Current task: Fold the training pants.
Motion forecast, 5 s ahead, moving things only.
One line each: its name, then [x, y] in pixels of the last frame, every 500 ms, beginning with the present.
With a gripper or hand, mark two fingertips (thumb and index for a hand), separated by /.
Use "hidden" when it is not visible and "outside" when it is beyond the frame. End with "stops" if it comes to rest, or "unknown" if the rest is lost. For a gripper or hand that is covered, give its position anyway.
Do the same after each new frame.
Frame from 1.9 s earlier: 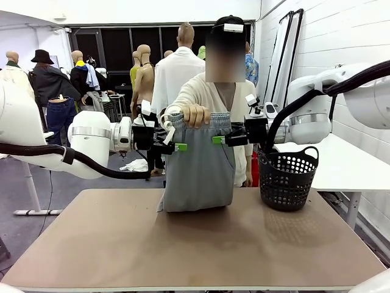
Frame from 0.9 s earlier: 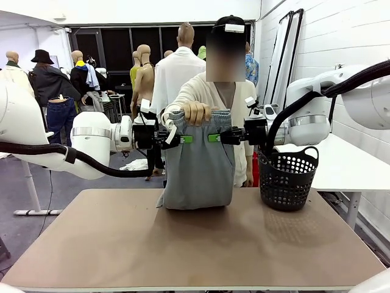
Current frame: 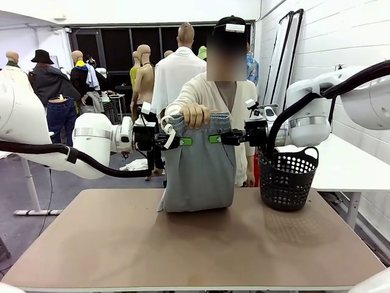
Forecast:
hand on the left: [216, 112]/[207, 124] [209, 111]/[210, 112] [200, 111]/[197, 97] [189, 139]/[185, 138] [181, 163]/[177, 171] [175, 181]/[170, 188] [174, 178]/[170, 184] [177, 160]/[173, 166] [179, 143]/[176, 148] [181, 133]/[179, 138] [182, 125]/[182, 131]
hand on the right: [248, 184]/[252, 187] [250, 184]/[254, 188] [252, 185]/[257, 189] [238, 187]/[240, 193] [228, 188]/[228, 195] [223, 188]/[224, 195] [221, 177]/[222, 184] [221, 159]/[223, 165] [222, 142]/[223, 147] [223, 133]/[223, 137] [224, 126]/[222, 131]

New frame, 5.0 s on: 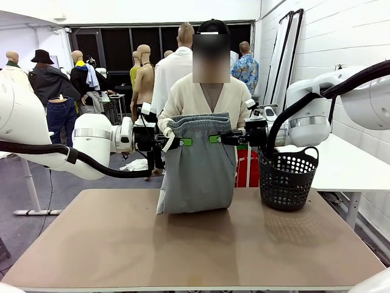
hand on the left: [182, 125]/[182, 131] [183, 122]/[184, 126] [185, 118]/[186, 122] [186, 116]/[188, 120] [187, 119]/[188, 123] [188, 117]/[189, 121] [190, 115]/[190, 120] [182, 114]/[183, 116] [172, 114]/[174, 115] stops
hand on the right: [224, 126]/[222, 131] [224, 124]/[222, 128] [225, 121]/[222, 126] [225, 120]/[223, 124] [226, 121]/[223, 125] [226, 120]/[223, 123] [227, 118]/[224, 122] [223, 115]/[220, 115] [218, 113]/[215, 112] [215, 115]/[213, 122] [211, 117]/[208, 126]

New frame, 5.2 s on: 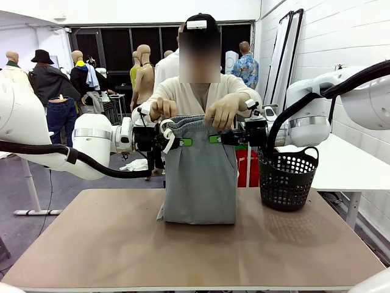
hand on the left: [171, 116]/[174, 117] [196, 114]/[203, 103] [202, 118]/[207, 118] [203, 120]/[204, 126] [203, 121]/[203, 127] [203, 121]/[203, 127] [203, 121]/[203, 127] [203, 121]/[203, 127] [204, 120]/[204, 126] stops
hand on the right: [210, 118]/[205, 125] [210, 121]/[208, 130] [211, 121]/[208, 129] [211, 121]/[207, 128] [213, 106]/[214, 101] [229, 124]/[234, 117] [252, 172]/[257, 175] [250, 174]/[254, 179] [247, 178]/[250, 183] [247, 179]/[250, 185] [248, 181]/[250, 186]

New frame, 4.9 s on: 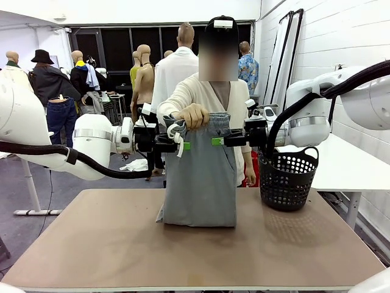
robot's left gripper: [190, 146]/[190, 139] [188, 147]/[189, 138] [188, 146]/[188, 137] [185, 147]/[185, 139] [179, 148]/[177, 140] [175, 148]/[172, 140] [174, 146]/[170, 138] [174, 145]/[169, 137] [173, 143]/[166, 134] [174, 141]/[165, 132] [176, 143]/[168, 134]
robot's right gripper: [212, 137]/[211, 141] [214, 136]/[213, 141] [214, 137]/[213, 141] [218, 136]/[217, 141] [222, 135]/[221, 140] [225, 136]/[223, 140] [228, 134]/[226, 139] [229, 135]/[226, 140] [230, 132]/[227, 138] stops

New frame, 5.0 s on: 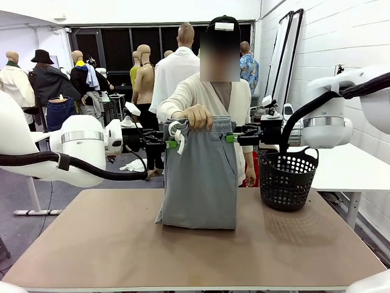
hand on the left: [208, 121]/[210, 129] [209, 122]/[210, 129] [210, 123]/[210, 131] [210, 123]/[211, 131] [211, 123]/[212, 131] [211, 123]/[212, 130] [213, 121]/[211, 129] [217, 117]/[211, 129] stops
robot's left gripper: [176, 143]/[168, 134] [178, 141]/[170, 132] [181, 145]/[176, 134] [182, 147]/[179, 136] [186, 146]/[182, 136] [190, 147]/[188, 137] [193, 144]/[192, 136] [193, 145]/[193, 138] [198, 144]/[196, 138] [198, 137]/[197, 135] [196, 138]/[195, 137]
robot's right gripper: [231, 130]/[226, 138] [230, 132]/[225, 140] [225, 135]/[222, 141] [224, 135]/[223, 141] [220, 136]/[220, 142] [213, 138]/[213, 144] [211, 136]/[210, 143] [210, 136]/[209, 143] [208, 135]/[207, 141] [207, 137]/[206, 139] [207, 138]/[207, 138]

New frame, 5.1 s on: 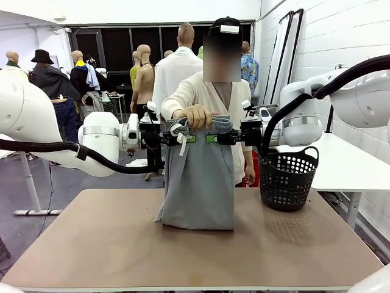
gray training pants: [198, 174] [198, 175] [197, 176] [197, 176] [197, 176] [197, 176] [197, 176] [197, 176] [196, 175] [194, 171] [193, 164]
black perforated basket: [287, 179] [287, 179] [287, 179] [287, 179] [287, 179] [287, 179] [287, 179] [287, 179] [286, 179] [284, 176] [274, 157]
hand on the left: [218, 114]/[208, 127] [218, 116]/[208, 128] [219, 115]/[208, 126] [223, 113]/[219, 117] [220, 124]/[225, 122] [193, 163]/[193, 172] [185, 176]/[181, 184] [183, 176]/[180, 184] [179, 174]/[176, 182] stops
hand on the right: [247, 181]/[249, 185] [246, 180]/[248, 184] [246, 179]/[247, 183] [246, 179]/[247, 184] [245, 181]/[247, 185] [245, 183]/[248, 187] [249, 183]/[252, 188] [257, 176]/[261, 180] [271, 152]/[278, 151] [269, 151]/[275, 154] [257, 139]/[264, 141]
robot's left gripper: [195, 138]/[195, 138] [194, 141]/[194, 140] [195, 140]/[195, 140] [195, 140]/[195, 140] [195, 140]/[195, 140] [195, 140]/[195, 140] [195, 140]/[195, 140] [195, 140]/[195, 140] [194, 140]/[194, 140] [189, 134]/[189, 134] [188, 124]/[188, 123]
robot's right gripper: [207, 138]/[206, 138] [205, 141]/[205, 142] [206, 141]/[206, 142] [206, 141]/[206, 142] [206, 141]/[206, 142] [206, 141]/[206, 142] [206, 141]/[206, 142] [206, 141]/[206, 142] [205, 140]/[205, 140] [200, 133]/[200, 134] [198, 123]/[198, 123]

